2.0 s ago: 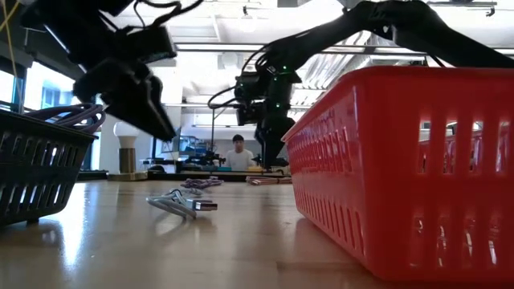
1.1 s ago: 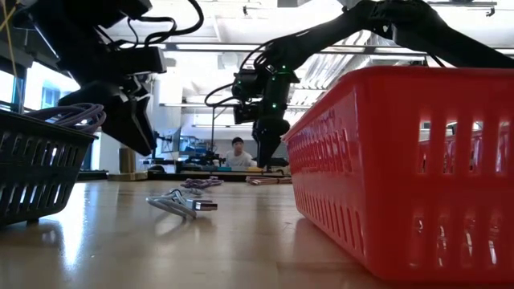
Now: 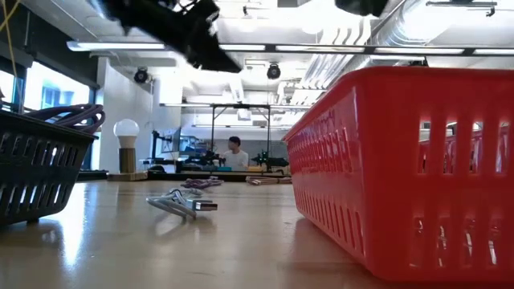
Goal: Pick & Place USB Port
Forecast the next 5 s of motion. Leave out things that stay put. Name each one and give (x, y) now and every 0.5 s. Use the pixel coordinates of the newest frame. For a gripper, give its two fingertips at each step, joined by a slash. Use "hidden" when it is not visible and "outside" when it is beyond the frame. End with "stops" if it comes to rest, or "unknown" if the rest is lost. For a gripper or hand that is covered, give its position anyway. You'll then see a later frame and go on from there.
pink coiled USB cable: (271, 181) (271, 181) (271, 181) (271, 181) (271, 181) (271, 181) (272, 169) (276, 113) (324, 33) (349, 13) (365, 11)
robot's left gripper: (238, 77)/(240, 74) (264, 93)/(268, 86) (266, 159)/(274, 155) (262, 167)/(270, 165) (256, 185)/(265, 183) (254, 189)/(255, 188) (258, 184)/(258, 184) (262, 117)/(262, 117) (303, 38)/(303, 38) (350, 13)/(350, 13) (370, 11)/(370, 11)
robot's right gripper: (384, 22)/(368, 41) (417, 64)/(403, 75) (444, 91)/(423, 104) (440, 86)/(419, 98) (441, 85)/(419, 97) (443, 84)/(420, 97) (454, 70)/(428, 85) (438, 66)/(414, 79) (405, 46)/(386, 56) outside/(403, 13) (421, 5)/(401, 16)

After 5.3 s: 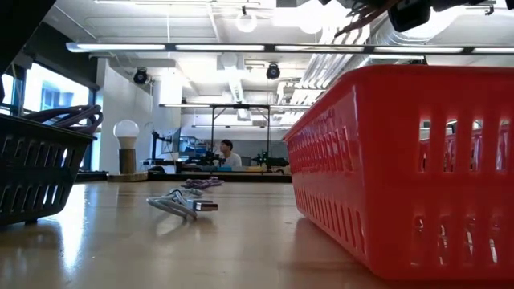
pink coiled USB cable: (376, 9) (381, 8) (391, 8) (401, 7) (409, 5) (416, 2) (420, 2) (429, 5) (447, 11) (476, 20) (486, 15)
robot's left gripper: (378, 3)/(378, 3) outside outside outside outside outside outside (401, 10)/(402, 9) (378, 5)/(380, 5) outside outside
robot's right gripper: (420, 2)/(416, 5) outside outside/(405, 2) outside outside outside (384, 7)/(377, 5) (378, 11)/(378, 11) (398, 14)/(398, 14) (457, 30)/(456, 30) (469, 15)/(468, 15)

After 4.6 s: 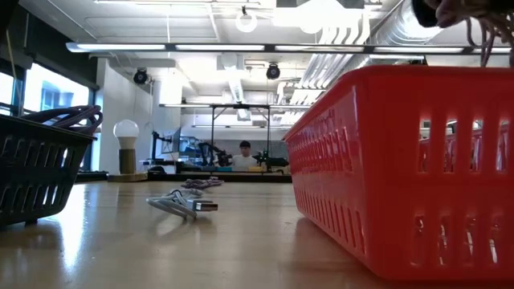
pink coiled USB cable: (480, 21) (487, 14) (465, 63) (464, 122) hidden (379, 94) (384, 149) stops
red plastic basket: (410, 170) (410, 170) (412, 169) (419, 163) (417, 155) (406, 153) stops
robot's left gripper: outside outside outside outside outside outside outside outside (232, 5)/(233, 4) (229, 83)/(230, 82) (259, 118)/(259, 116)
robot's right gripper: (461, 36)/(461, 36) (471, 19)/(470, 19) (457, 65)/(456, 65) (476, 137)/(475, 137) (454, 146)/(404, 145) (458, 106)/(384, 102) (406, 90)/(346, 89) (366, 43)/(348, 35) (353, 35)/(351, 35) (353, 102)/(350, 104) (365, 149)/(363, 150)

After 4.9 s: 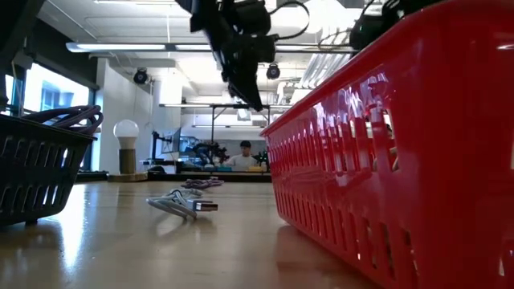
robot's left gripper: (259, 112)/(259, 111) (265, 135)/(265, 133) (275, 135)/(274, 133) (286, 122)/(284, 120) (302, 81)/(301, 78) (289, 76)/(288, 74) (279, 87)/(277, 84) (273, 52)/(271, 48) (226, 3)/outside outside outside
robot's right gripper: (362, 138)/(360, 139) (369, 179)/(366, 180) (375, 199)/(370, 199) (371, 205)/(367, 205) (364, 209)/(362, 208) (356, 194)/(356, 194) (369, 121)/(369, 121) (401, 35)/(401, 35) outside outside outside

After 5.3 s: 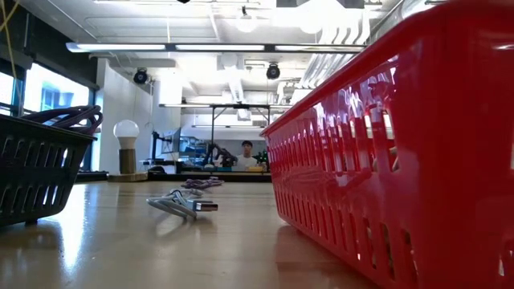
robot's left gripper: outside outside outside outside outside outside outside (234, 8)/(230, 7) (240, 12)/(237, 12) outside outside
robot's right gripper: outside outside outside outside outside outside (428, 61)/(425, 72) (451, 107)/(434, 111) (421, 110)/(401, 110) (452, 161)/(425, 158) (463, 196)/(438, 194)

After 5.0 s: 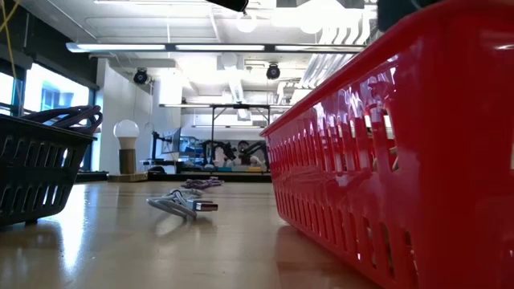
teal coiled USB cable: hidden hidden hidden hidden (400, 12) (393, 15) (403, 13) (415, 8) (416, 6) (411, 6) (406, 5)
robot's left gripper: outside outside outside outside (291, 0)/outside (313, 19)/(315, 16) (312, 60)/(314, 56) (326, 60)/(327, 56) (345, 19)/(346, 14) (346, 17)/outside outside
robot's right gripper: (463, 196)/(438, 194) (475, 232)/(447, 227) (465, 233)/(462, 232) (443, 172)/(443, 172) (389, 13)/(389, 13) (388, 5)/(388, 5) (395, 13)/(395, 13) outside (418, 4)/(418, 4) outside outside

